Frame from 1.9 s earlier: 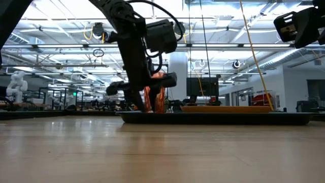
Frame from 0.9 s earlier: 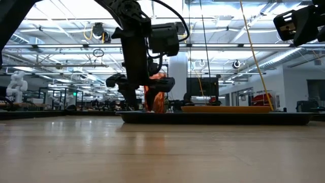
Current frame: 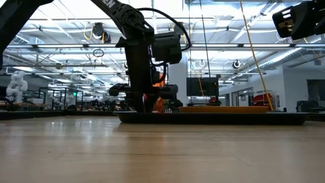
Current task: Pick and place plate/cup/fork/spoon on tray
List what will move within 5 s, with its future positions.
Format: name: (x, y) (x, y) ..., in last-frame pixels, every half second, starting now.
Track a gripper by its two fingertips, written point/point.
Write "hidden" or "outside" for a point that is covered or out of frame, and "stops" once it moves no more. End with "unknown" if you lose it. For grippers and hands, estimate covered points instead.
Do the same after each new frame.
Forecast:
robot's left gripper: (144, 119)/(149, 119) (146, 117)/(150, 117) (150, 111)/(155, 111) (153, 111)/(157, 111) (151, 114)/(155, 114) (150, 113)/(157, 113) (150, 87)/(160, 86) (156, 37)/(161, 36) (163, 36)/(163, 36) (148, 49)/(149, 49) (143, 52)/(143, 52)
robot's right gripper: (316, 32)/(295, 37) (316, 32)/(295, 37) (316, 32)/(296, 37) (317, 32)/(296, 37) (317, 32)/(296, 37) (317, 32)/(296, 37) (306, 37)/(289, 40) (293, 18)/(293, 18) (282, 17)/(281, 17) (285, 78)/(285, 78) (295, 110)/(295, 110)

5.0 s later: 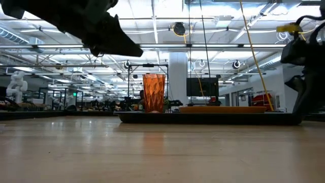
robot's left gripper: (143, 52)/(143, 52) (142, 52)/(143, 51) (142, 52)/(143, 51) (142, 52)/(143, 51) (136, 40)/(136, 39) (117, 55)/(118, 54) (113, 63)/(113, 62) (114, 59)/(114, 58) (114, 59)/(114, 58) (116, 54)/(116, 53) (118, 53)/(119, 52)
robot's right gripper: (295, 110)/(295, 110) (290, 118)/(290, 118) (286, 118)/(286, 118) (281, 117)/(281, 117) (278, 109)/(278, 109) (269, 58)/(269, 58) (271, 48)/(271, 48) (280, 53)/(280, 53) (286, 36)/(286, 36) (288, 26)/(288, 26) (270, 36)/(270, 36)

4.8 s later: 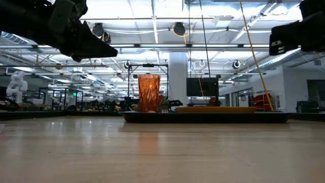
robot's left gripper: (118, 52)/(118, 52) (120, 52)/(120, 51) (103, 52)/(103, 51) (90, 45)/(89, 44) (97, 49)/(97, 48) (90, 51)/(90, 51) (87, 44)/(87, 44) (84, 47)/(84, 47) (78, 43)/(78, 43) stops
robot's right gripper: (278, 32)/(278, 32) (267, 41)/(267, 41) (261, 48)/(261, 48) stops

